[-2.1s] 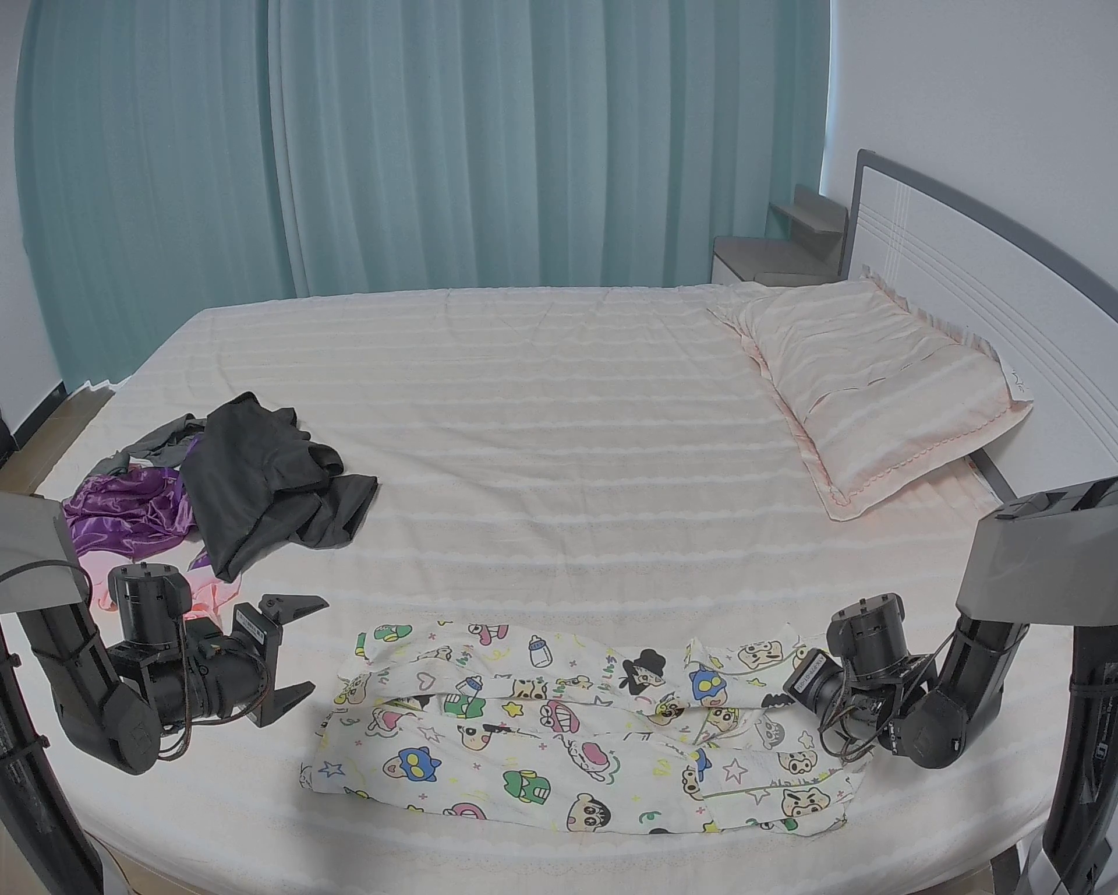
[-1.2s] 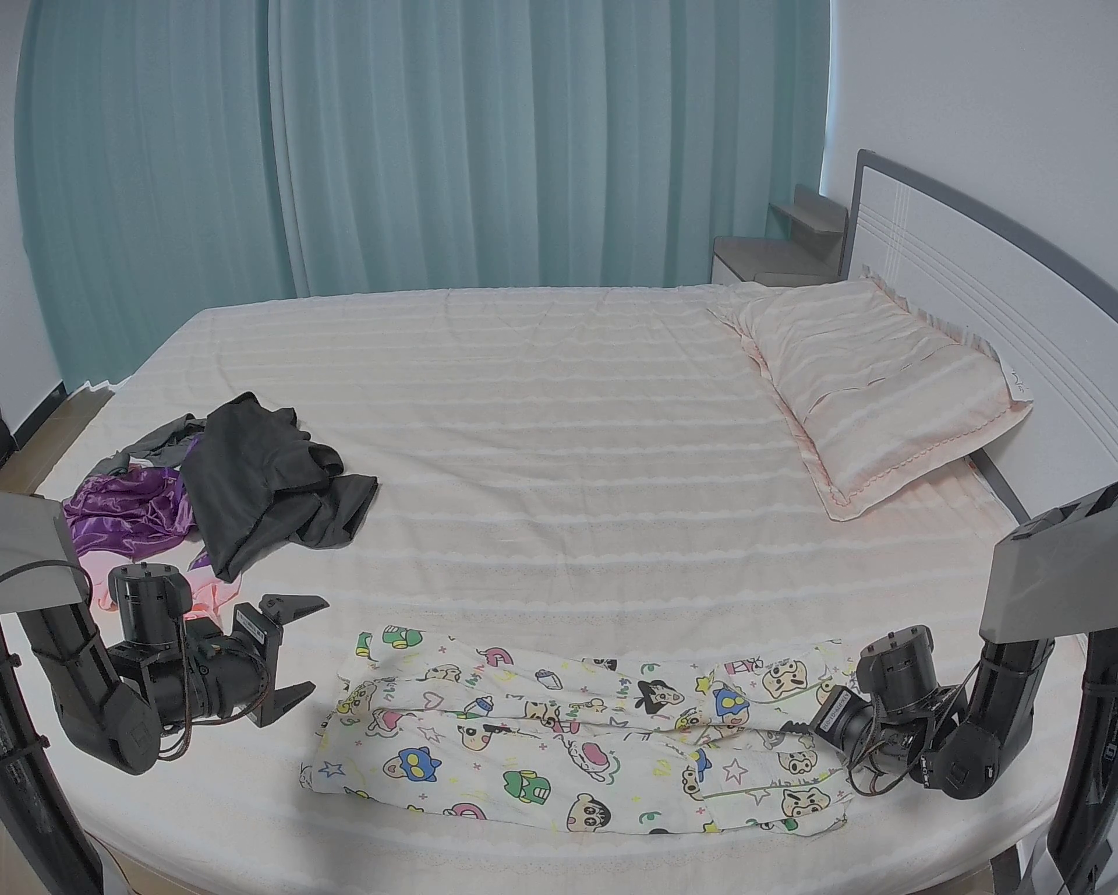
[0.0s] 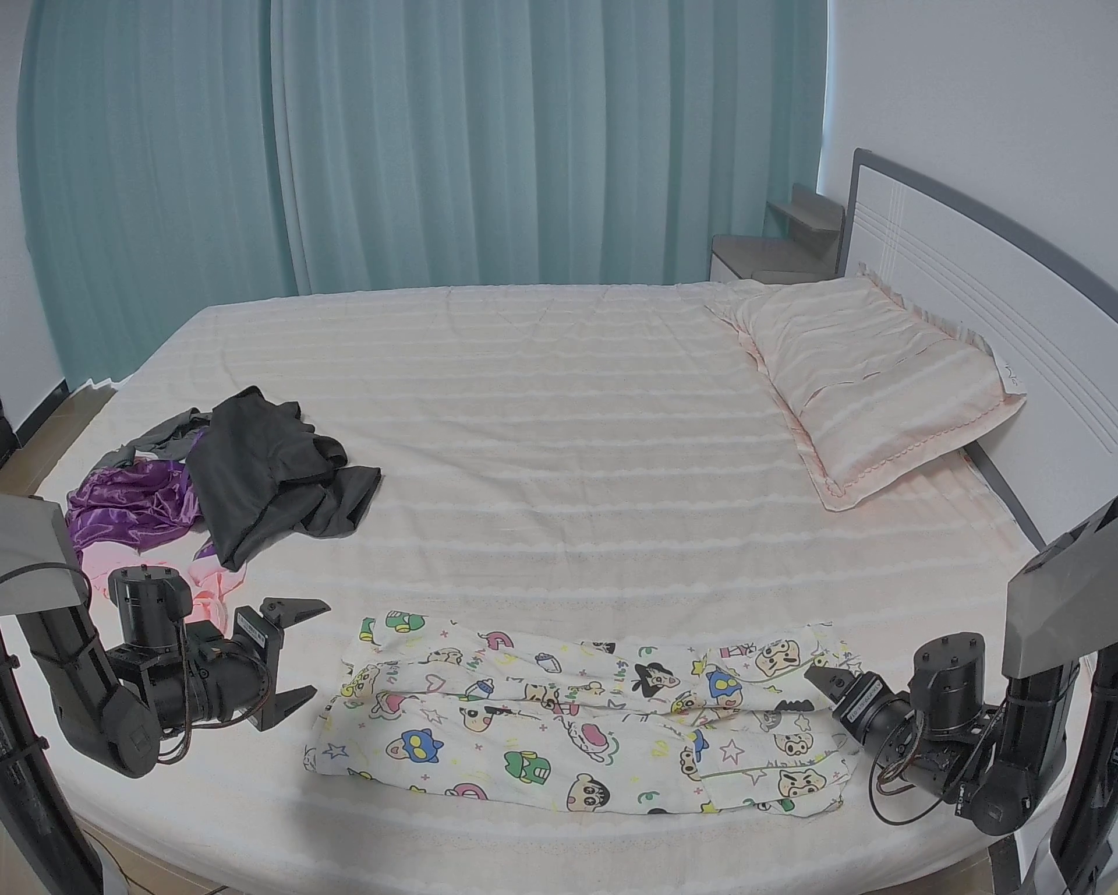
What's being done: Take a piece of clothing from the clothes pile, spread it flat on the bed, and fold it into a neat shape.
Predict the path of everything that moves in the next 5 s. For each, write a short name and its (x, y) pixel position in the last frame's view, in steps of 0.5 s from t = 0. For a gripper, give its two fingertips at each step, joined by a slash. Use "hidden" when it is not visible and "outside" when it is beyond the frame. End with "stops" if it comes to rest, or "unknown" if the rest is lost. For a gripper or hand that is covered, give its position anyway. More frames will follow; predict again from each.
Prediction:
white cartoon-print garment: (587, 717) (591, 706) (626, 703) (652, 708) (655, 711) (655, 711) (655, 711) (658, 711) (665, 706) (675, 696) (680, 693)
robot's left gripper: (314, 686)/(326, 607) (314, 685)/(325, 606) (307, 683)/(317, 603) (311, 692)/(321, 611) (311, 693)/(322, 612) (313, 693)/(323, 613) (326, 689)/(345, 613) (376, 671)/(425, 608) (409, 657)/(473, 611) (419, 663)/(485, 623) (436, 685)/(507, 655)
robot's right gripper: (812, 672)/(855, 722) (812, 684)/(856, 733) (813, 672)/(853, 725) (822, 644)/(856, 702) (824, 657)/(856, 715) (837, 638)/(864, 697) (852, 664)/(853, 667) (857, 649)/(858, 651) (864, 602)/(866, 605) (866, 542)/(868, 545) (869, 526)/(870, 529)

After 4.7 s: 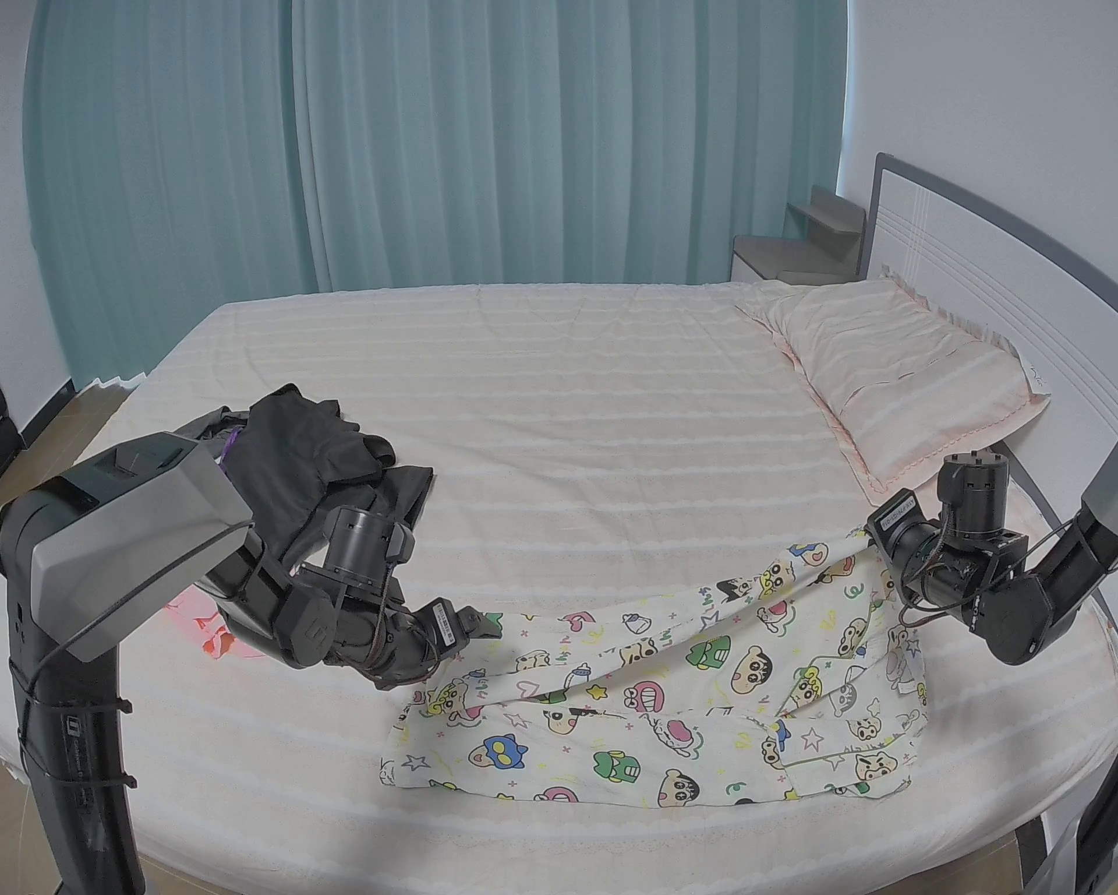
white cartoon-print garment: (680, 692) (680, 693) (680, 694) (680, 694) (680, 695) (680, 695) (675, 690) (663, 675) (658, 663) (657, 672) (661, 679)
robot's left gripper: (429, 672)/(496, 634) (439, 695)/(511, 665) (467, 712)/(535, 658) (467, 721)/(538, 668) (456, 725)/(529, 676) (457, 701)/(504, 665) (461, 647)/(464, 644) (433, 532)/(435, 529) (434, 515)/(436, 512) stops

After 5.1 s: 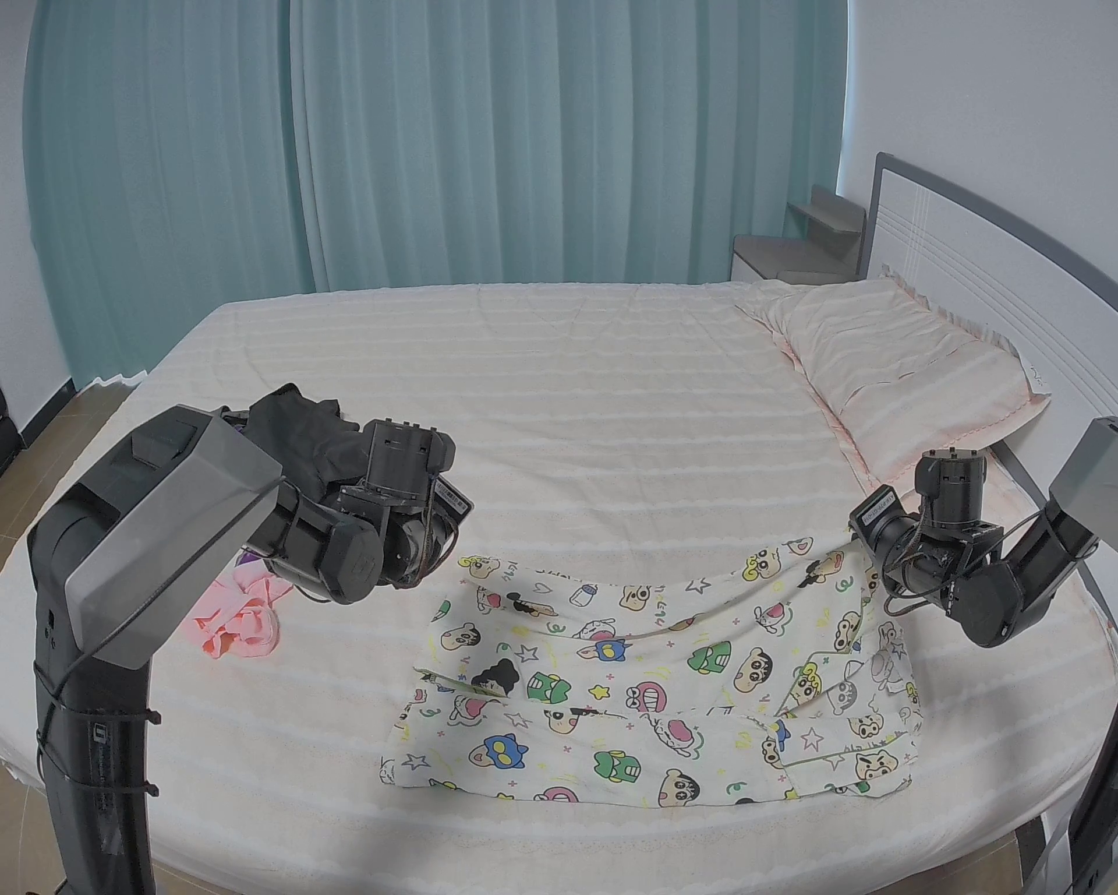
robot's left gripper: (440, 524)/(442, 521) (449, 587)/(498, 527) (464, 607)/(516, 548) (479, 601)/(534, 548) (496, 607)/(552, 558) (510, 578)/(512, 575) (475, 536)/(477, 534) (471, 542)/(473, 540) (454, 604)/(510, 553) (460, 593)/(510, 539) (476, 597)/(527, 543)
robot's right gripper: (854, 523)/(856, 525) (857, 543)/(859, 546) (886, 557)/(888, 560) (887, 551)/(889, 554) (886, 551)/(887, 554) (880, 558)/(881, 561) (871, 533)/(873, 536) (865, 517)/(867, 520) (868, 541)/(870, 544) (880, 576)/(881, 579) (881, 617)/(883, 620)

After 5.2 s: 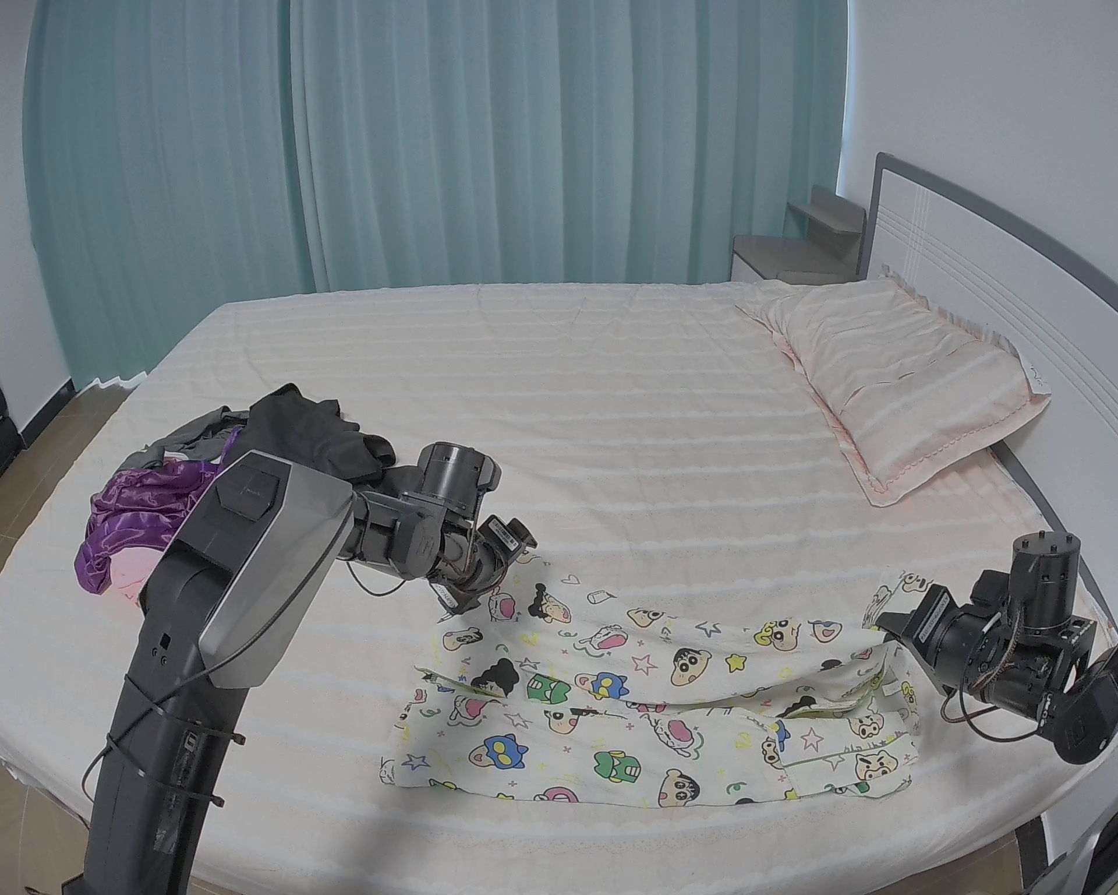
white cartoon-print garment: (655, 696) (655, 699) (657, 697) (667, 691) (674, 687) (678, 687) (680, 689) (675, 687) (668, 685) (661, 684) (656, 686)
robot's left gripper: (479, 600)/(531, 547) (492, 601)/(547, 548) (553, 631)/(618, 575) (586, 636)/(651, 575) (607, 627)/(666, 559) (571, 687)/(633, 626) (556, 692)/(568, 680) (534, 632)/(536, 629) (501, 616)/(503, 613) (503, 616)/(505, 612) (516, 615)/(519, 612)
robot's right gripper: (881, 619)/(883, 622) (885, 633)/(886, 635) (870, 620)/(872, 622) (868, 588)/(870, 590) (870, 562)/(872, 564) (873, 545)/(874, 547) (871, 548)/(873, 550) (877, 550)/(879, 552) (899, 522)/(900, 525) (892, 533)/(893, 535) (890, 562)/(892, 565)

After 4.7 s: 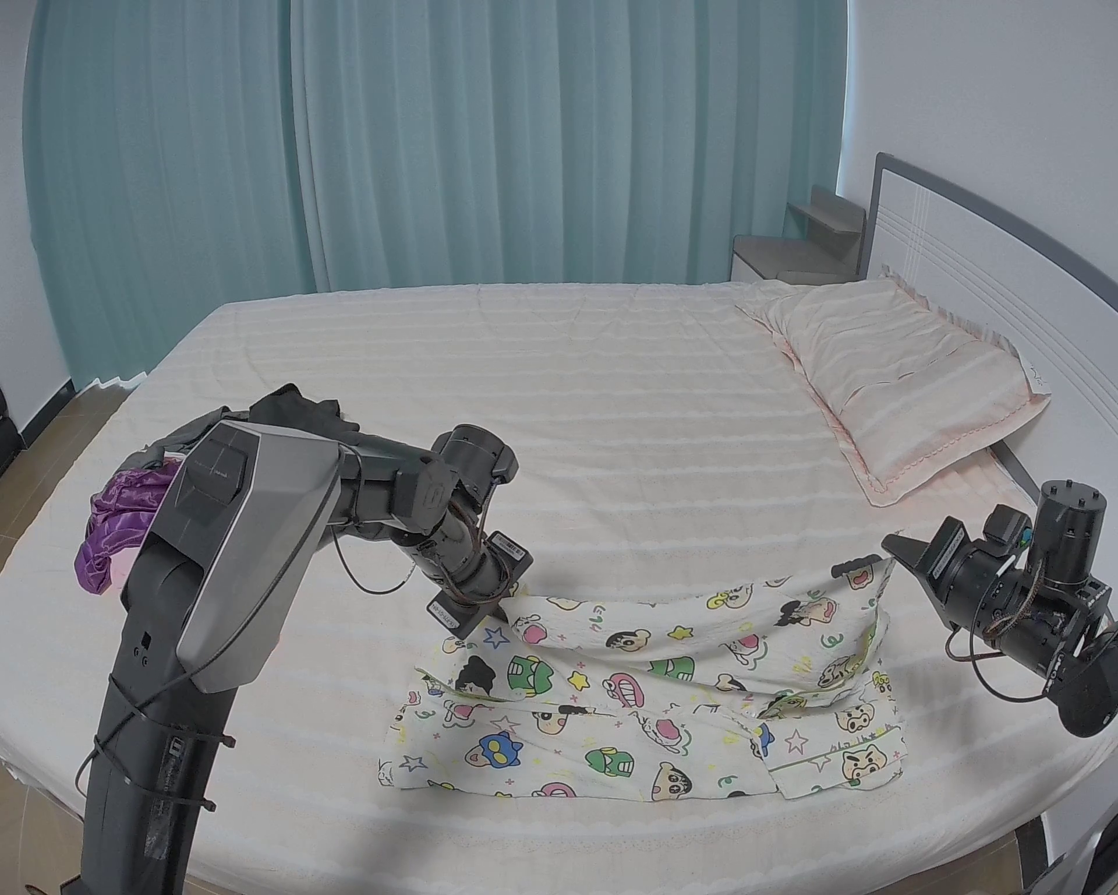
white cartoon-print garment: (659, 684) (655, 687) (660, 666) (648, 686) (641, 694) (639, 695) (636, 696) (650, 694) (664, 693) (680, 696) (692, 703)
robot's left gripper: (508, 617)/(511, 614) (519, 605)/(522, 602) (512, 593)/(515, 590) (519, 610)/(522, 607) (528, 598)/(553, 570) (499, 642)/(559, 578) (459, 583)/(511, 504) (425, 586)/(473, 510) (414, 594)/(458, 517) (431, 589)/(474, 513) (508, 587)/(558, 521)
robot's right gripper: (887, 540)/(889, 543) (890, 564)/(891, 566) (872, 512)/(873, 515) (868, 580)/(870, 582) (854, 656)/(875, 669) (853, 665)/(903, 695) (886, 628)/(928, 668) (862, 634)/(904, 678) (861, 635)/(902, 679) (859, 637)/(900, 680) (852, 640)/(894, 682)

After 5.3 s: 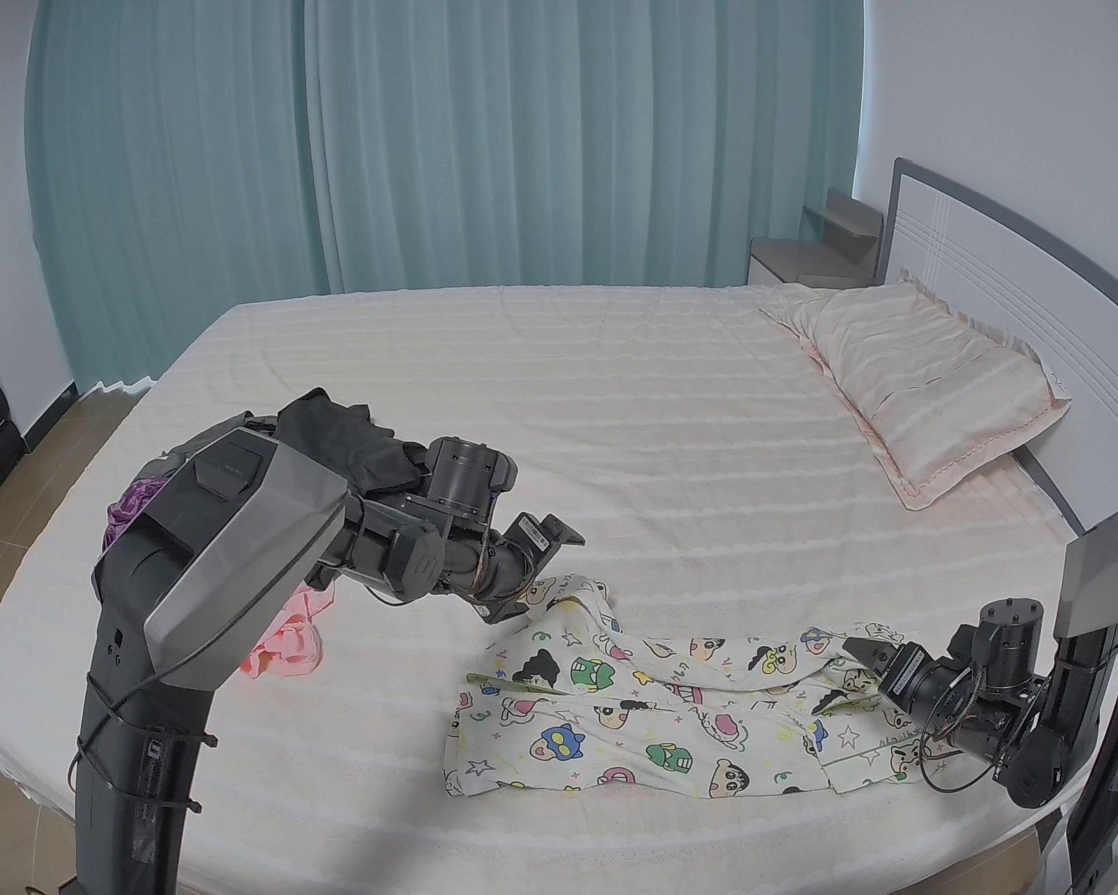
robot's left gripper: (521, 603)/(573, 541) (537, 618)/(592, 558) (561, 612)/(578, 596) (545, 604)/(548, 601) (547, 600)/(550, 597) (544, 597)/(547, 594) (531, 596)/(534, 594) (530, 633)/(533, 631) (522, 685)/(525, 683) (502, 715)/(529, 699) (462, 719)/(541, 664)
robot's right gripper: (848, 644)/(892, 685) (846, 648)/(890, 689) (846, 650)/(890, 691) (845, 654)/(890, 694) (830, 635)/(869, 683) (821, 618)/(861, 666) (853, 635)/(854, 637) (864, 656)/(866, 658) (858, 683)/(860, 685) (856, 700)/(860, 704) (846, 675)/(892, 717)

